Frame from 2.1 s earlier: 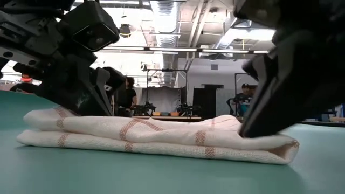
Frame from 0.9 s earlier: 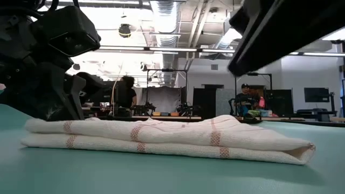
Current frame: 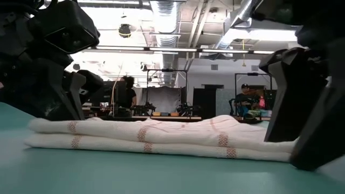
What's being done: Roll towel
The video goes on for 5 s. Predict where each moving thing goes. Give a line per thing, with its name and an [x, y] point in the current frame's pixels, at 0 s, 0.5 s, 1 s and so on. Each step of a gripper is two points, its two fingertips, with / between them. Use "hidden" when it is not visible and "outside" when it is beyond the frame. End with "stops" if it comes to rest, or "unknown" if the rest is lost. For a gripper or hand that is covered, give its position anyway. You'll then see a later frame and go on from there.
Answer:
white towel with red stripes: [170, 138] [170, 136] [170, 136] [172, 135] [179, 124] [186, 113] [195, 108] [205, 106] [203, 113] [197, 122] [193, 127]
robot's left gripper: [82, 134]/[82, 134] [77, 78]/[77, 78] [49, 76]/[13, 78] [93, 117]/[48, 139] [78, 145]/[47, 160] [77, 116]/[76, 117] [90, 87]/[89, 87] [115, 86]/[115, 85] [114, 102]/[114, 102] [121, 109]/[121, 108] [121, 133]/[120, 134]
robot's right gripper: [287, 170]/[263, 151] [281, 164]/[279, 163] [285, 168]/[283, 166] [285, 169]/[282, 167] [284, 169]/[282, 167] [305, 120]/[302, 121] [313, 71]/[311, 73] [311, 65]/[309, 68] [287, 104]/[287, 105] [275, 120]/[275, 120] [275, 129]/[275, 129]

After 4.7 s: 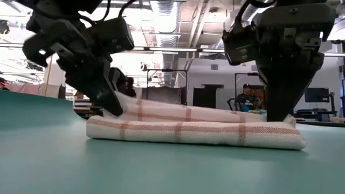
robot's left gripper: [122, 114]/[122, 114] [120, 125]/[116, 124] [125, 88]/[124, 88] [119, 49]/[119, 49] [147, 80]/[147, 80] [144, 106]/[144, 106] [138, 129]/[138, 129] [138, 131]/[138, 131] [138, 131]/[138, 131] [137, 132]/[137, 132] [132, 134]/[132, 134]
robot's right gripper: [277, 128]/[277, 129] [275, 129]/[275, 129] [274, 129]/[274, 129] [272, 129]/[272, 129] [274, 129]/[274, 129] [274, 129]/[274, 129] [272, 122]/[268, 123] [315, 54]/[268, 68] [276, 89]/[246, 87] [285, 157]/[257, 138] [282, 146]/[280, 145]

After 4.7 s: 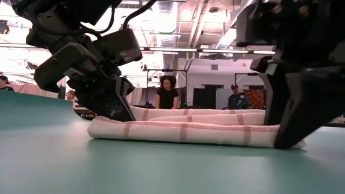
white towel with red stripes: [196, 128] [192, 126] [188, 124] [183, 126] [183, 126] [188, 126] [171, 119] [164, 117] [154, 117] [146, 113] [146, 113]
robot's left gripper: [134, 133]/[134, 133] [128, 136]/[128, 136] [112, 139]/[112, 139] [102, 90]/[102, 90] [135, 85]/[135, 85] [127, 143]/[127, 143] [109, 151]/[109, 151] [103, 153]/[103, 153] [101, 153]/[101, 153] [97, 120]/[97, 120] [124, 46]/[124, 46]
robot's right gripper: [282, 154]/[269, 142] [287, 130]/[285, 130] [282, 104]/[280, 105] [271, 117]/[270, 118] [271, 116]/[270, 117] [278, 113]/[276, 115] [248, 103]/[247, 104] [242, 126]/[242, 127] [226, 118]/[226, 119] [221, 139]/[221, 139] [216, 139]/[217, 140]

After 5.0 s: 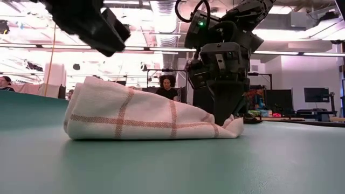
white towel with red stripes: [146, 113] [140, 113] [141, 123] [142, 124] [143, 124] [143, 124] [143, 125] [149, 122] [155, 119] [154, 117] [142, 118]
robot's left gripper: [124, 46]/[124, 46] [121, 84]/[121, 84] [107, 119]/[107, 119] [89, 141]/[89, 141] [89, 142]/[89, 142] [87, 143]/[87, 143] [88, 143]/[88, 143] [88, 143]/[88, 143] [89, 141]/[89, 141] [84, 138]/[84, 138] [84, 133]/[84, 133]
robot's right gripper: [216, 139]/[217, 140] [212, 138]/[212, 139] [212, 138]/[212, 139] [209, 134]/[210, 136] [203, 96]/[203, 102] [220, 96]/[201, 94] [222, 135]/[201, 127] [212, 140]/[208, 137] [234, 116]/[233, 117] [222, 113]/[222, 114] [196, 109]/[196, 111]

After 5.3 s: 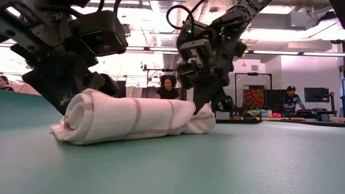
white towel with red stripes: [134, 118] [139, 115] [139, 115] [138, 115] [138, 116] [142, 119] [147, 122] [149, 121] stops
robot's left gripper: [82, 132]/[82, 132] [102, 65]/[102, 65] [116, 49]/[116, 49] [110, 55]/[110, 55] [120, 91]/[120, 91] [105, 107]/[105, 107] [94, 134]/[94, 134] [89, 140]/[89, 140] [86, 142]/[86, 142] [85, 143]/[85, 143] [89, 143]/[89, 143]
robot's right gripper: [195, 116]/[196, 117] [202, 119]/[203, 120] [201, 118]/[202, 120] [198, 118]/[199, 120] [198, 118]/[199, 120] [197, 119]/[198, 120] [209, 124]/[211, 125] [217, 115]/[219, 118] [235, 75]/[228, 78] [225, 101]/[203, 96] [219, 112]/[200, 106]

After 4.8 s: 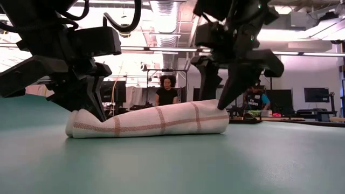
white towel with red stripes: [149, 120] [149, 120] [148, 120] [148, 121] [147, 122] [147, 124] [160, 125] [171, 119] [172, 118] [170, 113] [170, 113]
robot's left gripper: [87, 143]/[87, 143] [90, 143]/[90, 143] [91, 143]/[91, 143] [91, 143]/[91, 143] [91, 143]/[91, 143] [92, 143]/[92, 143] [95, 145]/[95, 145] [92, 142]/[92, 142] [95, 142]/[95, 142] [104, 50]/[104, 50] [131, 45]/[131, 45]
robot's right gripper: [218, 107]/[199, 101] [215, 103]/[199, 95] [220, 113]/[199, 104] [217, 113]/[197, 104] [217, 127]/[198, 118] [220, 149]/[210, 140] [243, 138]/[240, 138] [262, 100]/[260, 105] [254, 127]/[254, 131] [248, 132]/[248, 135] [244, 134]/[244, 137]

